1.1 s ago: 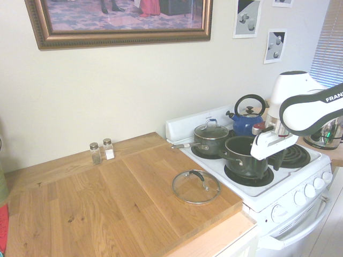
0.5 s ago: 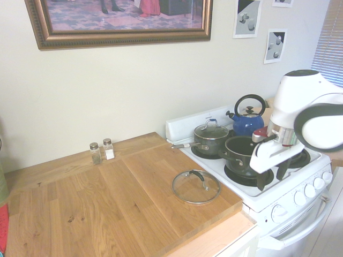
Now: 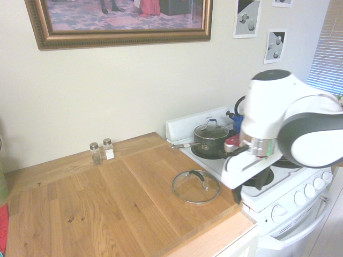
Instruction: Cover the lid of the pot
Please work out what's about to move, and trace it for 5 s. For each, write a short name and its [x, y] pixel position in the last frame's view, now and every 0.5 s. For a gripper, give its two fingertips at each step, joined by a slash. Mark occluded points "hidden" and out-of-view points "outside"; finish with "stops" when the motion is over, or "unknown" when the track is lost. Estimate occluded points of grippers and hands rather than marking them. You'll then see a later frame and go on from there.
glass lid with black handle: [196, 186] [196, 186] [196, 186] [196, 186] [196, 186] [195, 184] [194, 180] [201, 158] [212, 124] [239, 124] [248, 141]
white gripper with black fingers: [238, 204]/[259, 190] [215, 194]/[235, 182] [192, 185]/[211, 174] [190, 184]/[207, 174] [192, 184]/[205, 175] [194, 180]/[201, 175] [194, 174]/[199, 171] [201, 151]/[206, 149] [214, 116]/[219, 115] [239, 117]/[244, 116] [248, 134]/[253, 133]

